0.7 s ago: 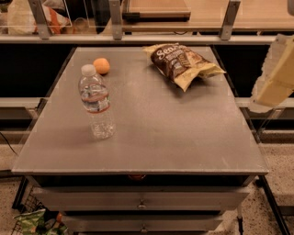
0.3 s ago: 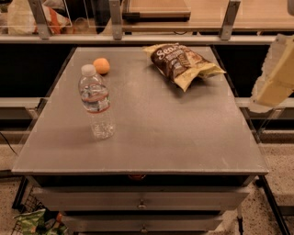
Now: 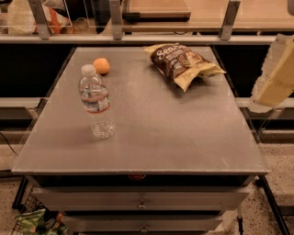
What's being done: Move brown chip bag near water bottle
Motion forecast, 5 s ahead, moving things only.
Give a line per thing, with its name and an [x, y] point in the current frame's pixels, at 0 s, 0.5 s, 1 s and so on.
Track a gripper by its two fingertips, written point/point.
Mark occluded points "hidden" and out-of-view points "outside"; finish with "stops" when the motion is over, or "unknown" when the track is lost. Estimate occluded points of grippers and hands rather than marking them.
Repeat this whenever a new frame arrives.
robot gripper with yellow fingers: [259, 107]/[290, 94] [259, 107]/[290, 94] [252, 104]/[287, 87] [241, 96]/[277, 75] [237, 91]/[271, 70] [231, 94]/[265, 73] [215, 102]/[247, 82] [202, 97]/[233, 78] [189, 93]/[218, 75] [178, 86]/[206, 70] [172, 80]/[199, 64]

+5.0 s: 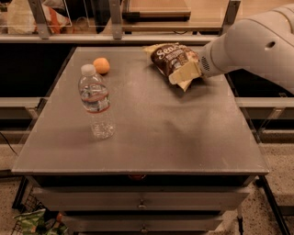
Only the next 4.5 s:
brown chip bag: [181, 65] [181, 65] [181, 65] [181, 64] [179, 63] [178, 62] [176, 62] [167, 64] [152, 69] [140, 72]
robot gripper with yellow fingers: [172, 80]/[199, 64] [171, 84]/[197, 67] [173, 88]/[198, 69] [177, 88]/[199, 70] [183, 84]/[197, 70] [188, 78]/[195, 70] [189, 76]/[192, 70] [183, 71]/[186, 66] [169, 72]/[172, 67] [157, 75]/[160, 70]

